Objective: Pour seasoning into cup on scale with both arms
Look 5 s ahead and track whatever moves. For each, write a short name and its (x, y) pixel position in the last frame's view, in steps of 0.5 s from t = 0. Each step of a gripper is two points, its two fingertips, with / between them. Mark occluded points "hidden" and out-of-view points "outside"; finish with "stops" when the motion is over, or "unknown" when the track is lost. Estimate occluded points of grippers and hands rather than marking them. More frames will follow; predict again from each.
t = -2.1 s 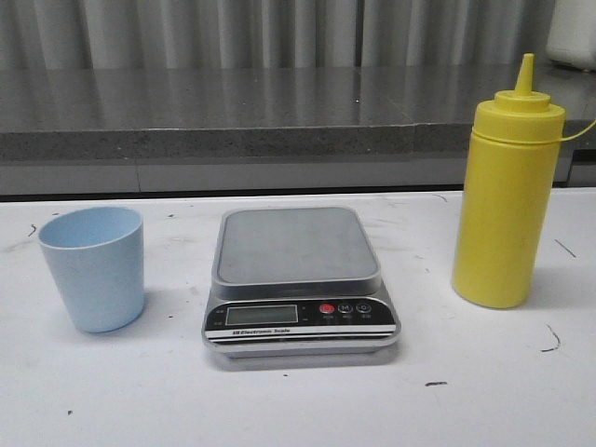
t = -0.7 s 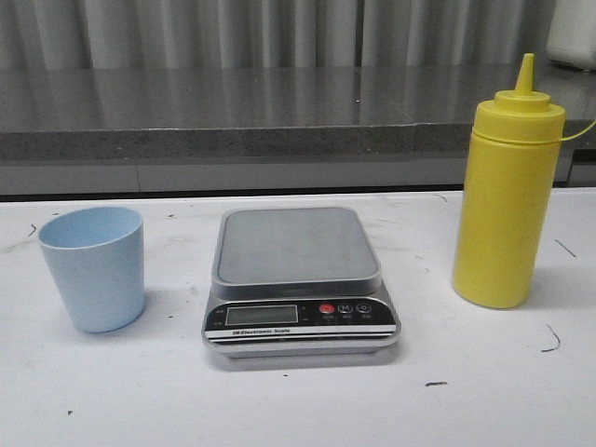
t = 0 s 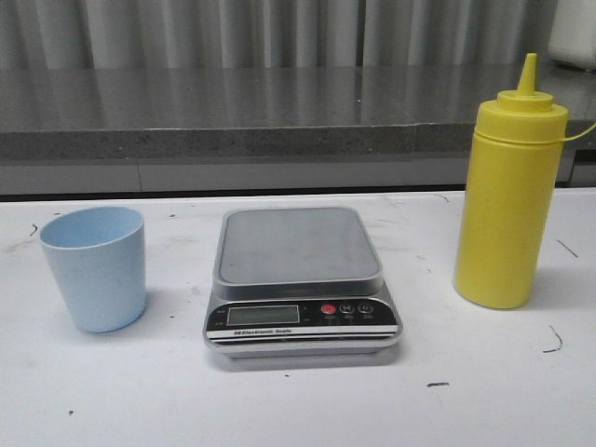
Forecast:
light blue cup: (94, 268) (94, 268) (94, 268) (94, 268) (94, 268) (94, 268) (95, 268) (119, 247) (193, 182) (275, 181) (290, 198)
robot's left gripper: outside outside outside outside outside (100, 159)/(172, 172) (130, 263)/(188, 286) (161, 249)/(164, 249) (238, 114)/(240, 114) (321, 181)/(324, 182) (312, 176)/(339, 185)

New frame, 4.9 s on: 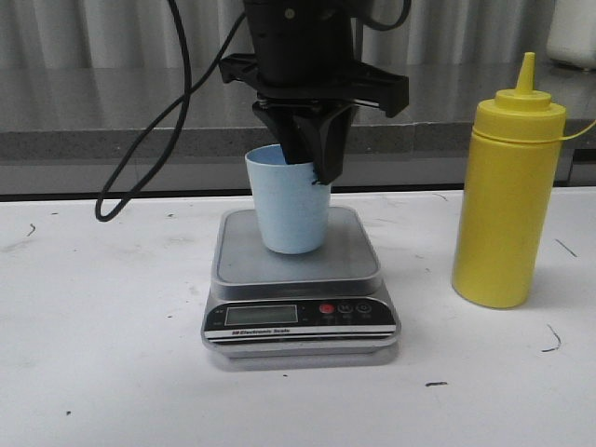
robot's left gripper: (316, 176)/(335, 182) (303, 118)/(342, 126) outside outside outside outside stops
robot's right gripper: outside outside outside outside outside outside outside outside outside (497, 260)/(568, 250) (469, 247)/(536, 244)

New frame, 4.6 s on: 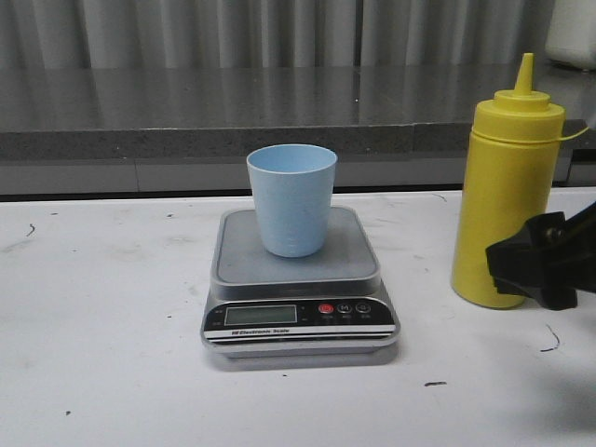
yellow squeeze bottle: (507, 193) (507, 193) (507, 193) (506, 192) (504, 189) (462, 104) (419, 48) (424, 38) (429, 27) (427, 44) (433, 71)
robot's right gripper: (491, 259)/(561, 249) (467, 265)/(532, 263) (452, 259)/(516, 259) (446, 231)/(508, 233) (450, 231)/(505, 232) (427, 154)/(474, 121) (417, 74)/(428, 14) (401, 45)/outside (399, 43)/outside (382, 106)/(433, 99) (378, 107)/(429, 108)

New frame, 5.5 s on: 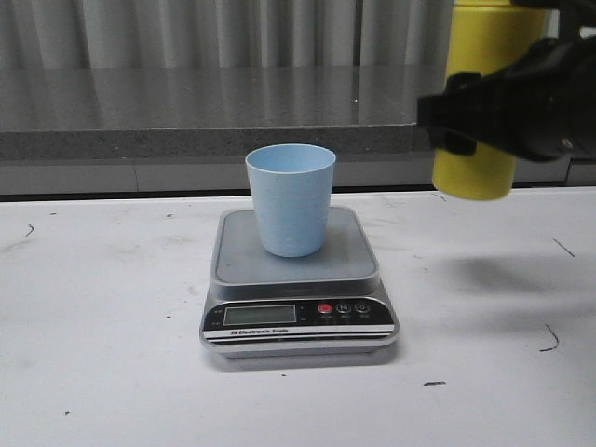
yellow squeeze bottle: (486, 81) (501, 182) (497, 185) (493, 189) stops
robot's right gripper: (431, 129)/(489, 129) (445, 224)/(503, 223) (443, 223)/(500, 226) (436, 226)/(499, 229) (448, 274)/(514, 273) (537, 282)/(542, 282) outside outside outside outside outside

